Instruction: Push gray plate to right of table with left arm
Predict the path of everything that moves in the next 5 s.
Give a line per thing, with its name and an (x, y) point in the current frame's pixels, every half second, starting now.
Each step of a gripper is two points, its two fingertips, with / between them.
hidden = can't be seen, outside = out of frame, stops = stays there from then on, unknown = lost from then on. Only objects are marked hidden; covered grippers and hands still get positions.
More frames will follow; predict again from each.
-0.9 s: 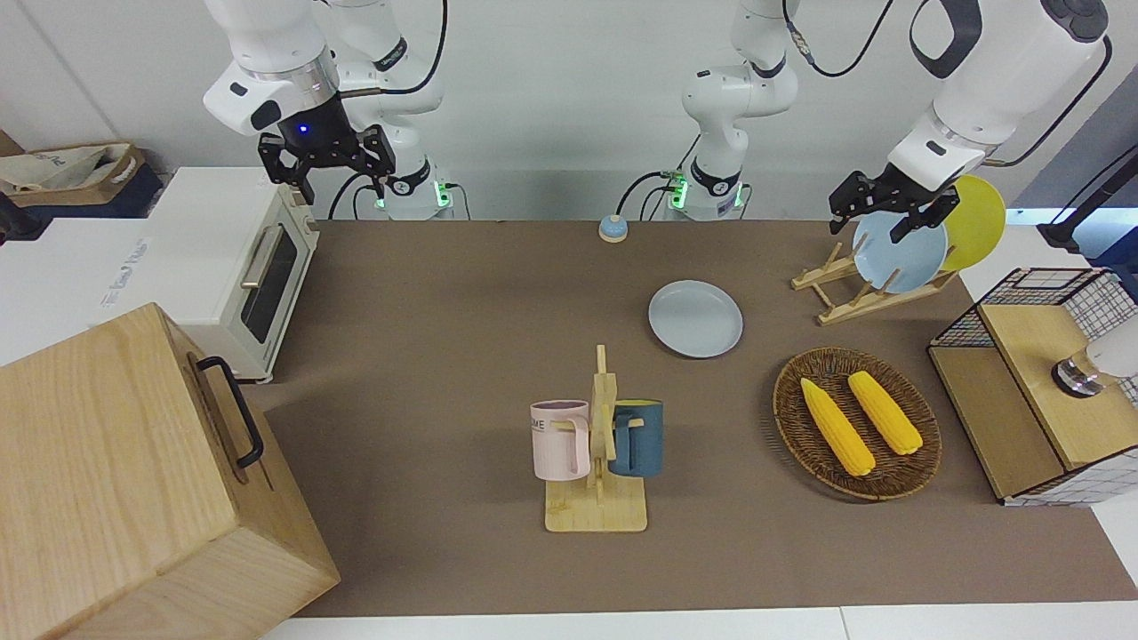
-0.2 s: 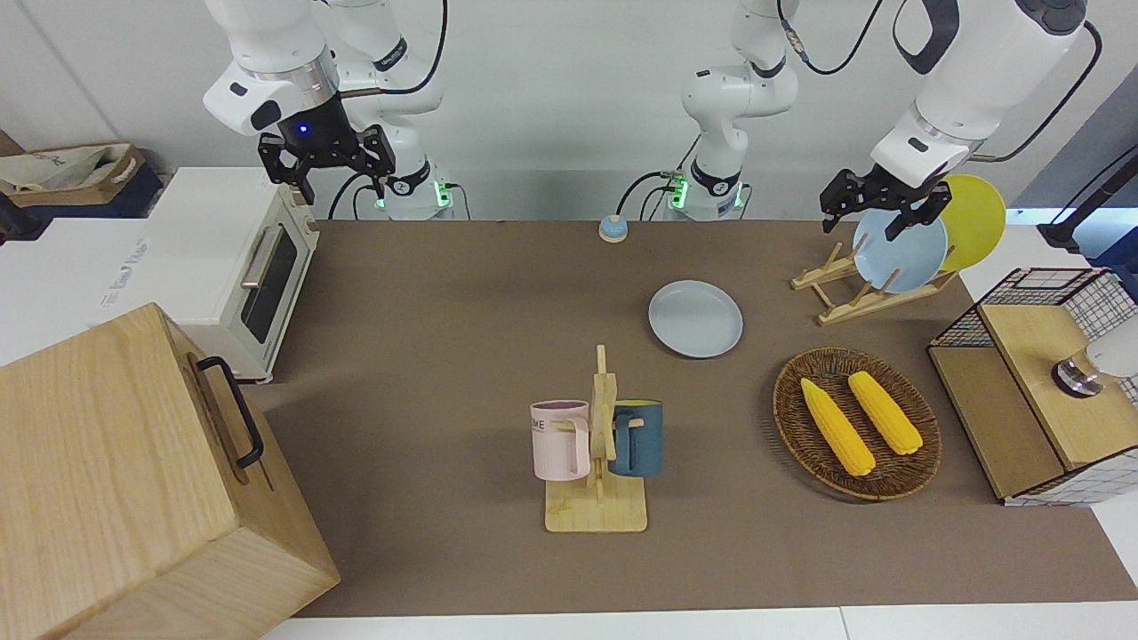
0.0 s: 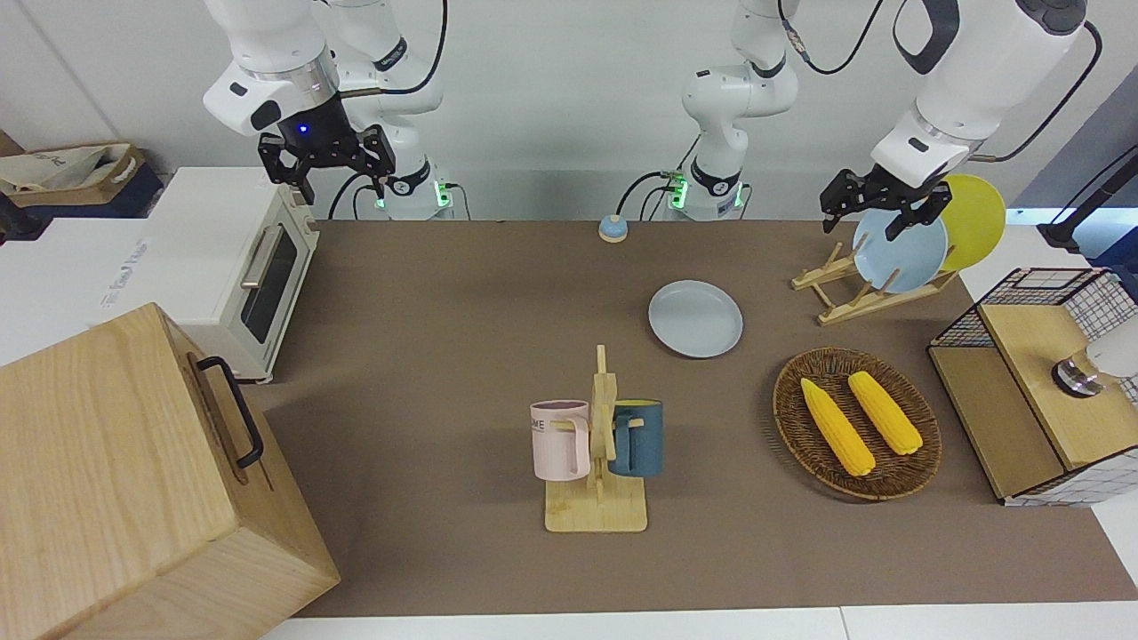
gray plate: (695, 318) (695, 318) (695, 318) (695, 318) (695, 318) (695, 318) (695, 318) (695, 318) (692, 320) (669, 319) (642, 318)
robot's left gripper: (829, 228)/(887, 234) (820, 231)/(876, 234) (794, 258)/(847, 262) (757, 277)/(805, 280) (731, 290)/(776, 294) (723, 301)/(766, 303) (715, 311)/(756, 311) (722, 318)/(742, 318) (730, 319)/(735, 319) (722, 318)/(724, 318) (687, 315)/(689, 315)

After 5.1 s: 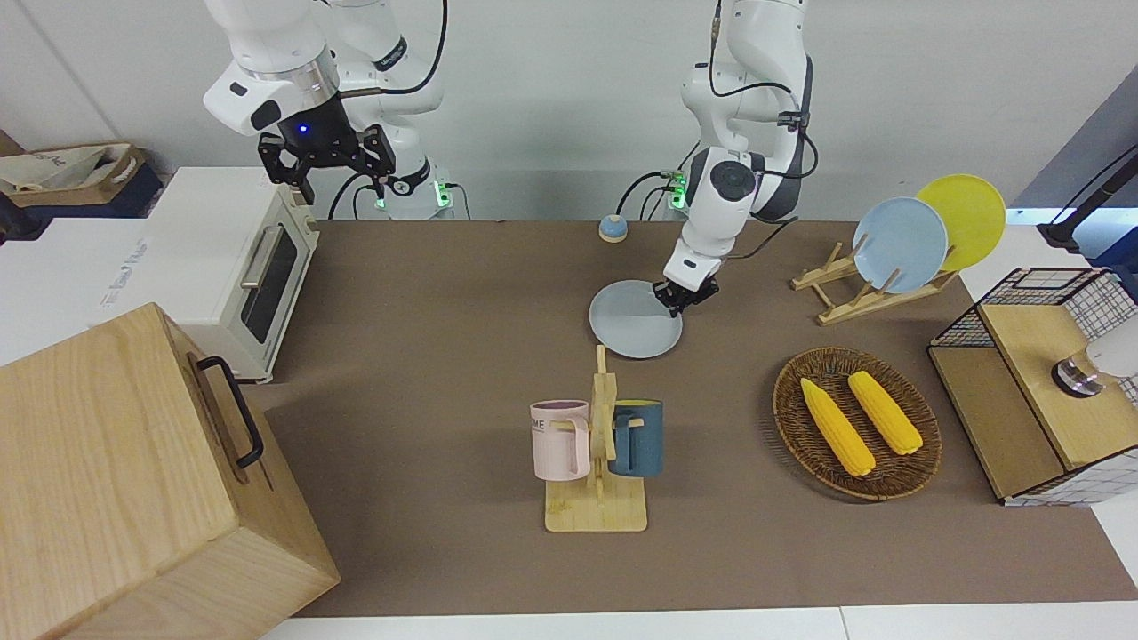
gray plate: (635, 318) (589, 321) (547, 329) (515, 335) (501, 337) (492, 339) stops
robot's left gripper: (674, 314)/(677, 314) (625, 315)/(627, 315) (581, 321)/(583, 321) (551, 327)/(553, 326) (538, 328)/(540, 327) (526, 330)/(542, 327) (514, 330)/(555, 322) (545, 315)/(589, 309) (614, 300)/(661, 297) (692, 279)/(743, 277) (753, 257)/(808, 256)

